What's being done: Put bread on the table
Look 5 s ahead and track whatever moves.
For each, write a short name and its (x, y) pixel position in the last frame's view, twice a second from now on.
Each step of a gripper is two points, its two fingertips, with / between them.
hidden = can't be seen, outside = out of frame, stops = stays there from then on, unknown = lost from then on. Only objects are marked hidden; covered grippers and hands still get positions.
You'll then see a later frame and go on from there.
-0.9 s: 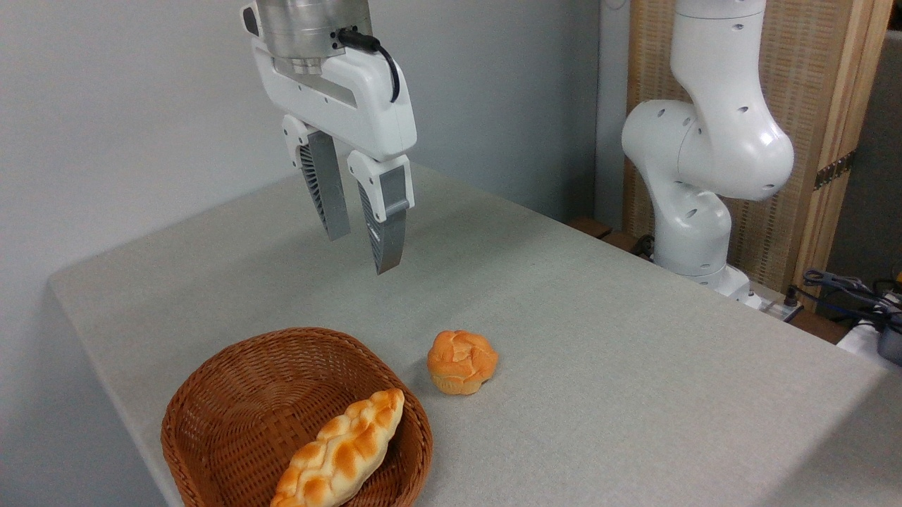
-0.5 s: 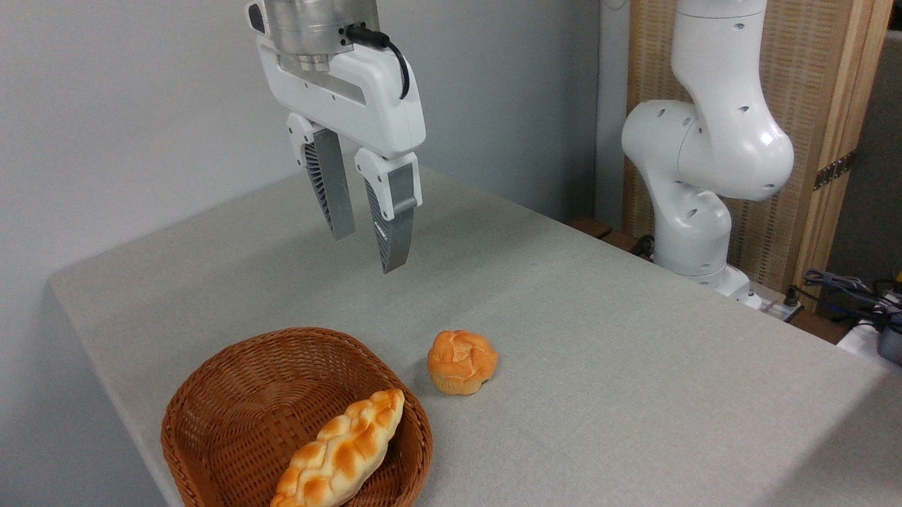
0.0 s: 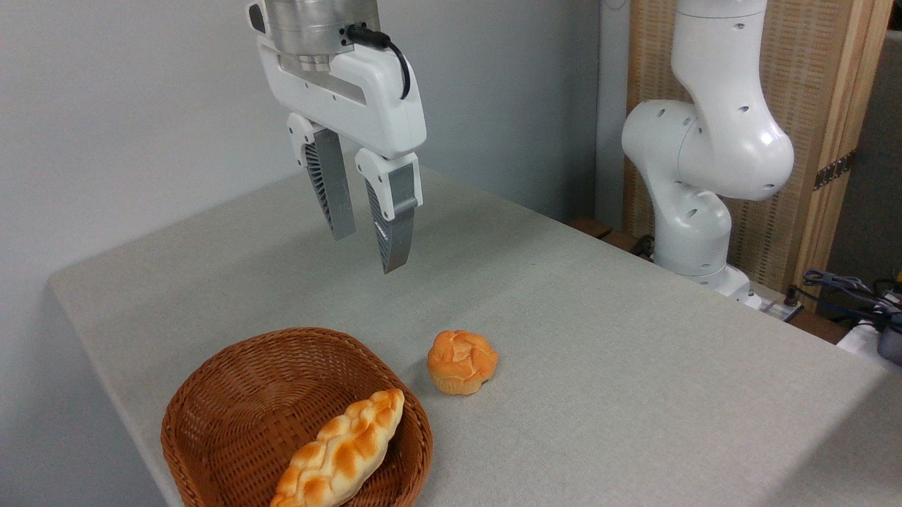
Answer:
long braided bread loaf: (338, 452) (338, 452) (336, 452) (322, 450) (317, 449) (316, 446) (374, 409) (461, 363) (502, 369) (517, 382) (526, 397)
robot gripper: (344, 237)/(392, 269) (329, 328)/(380, 369) (333, 415)/(381, 456) (344, 425)/(379, 461) (348, 429)/(377, 462) (344, 422)/(364, 444) (397, 378)/(414, 393) (477, 326)/(498, 341) (500, 327)/(535, 355) (464, 301)/(505, 334) (414, 269)/(457, 304)

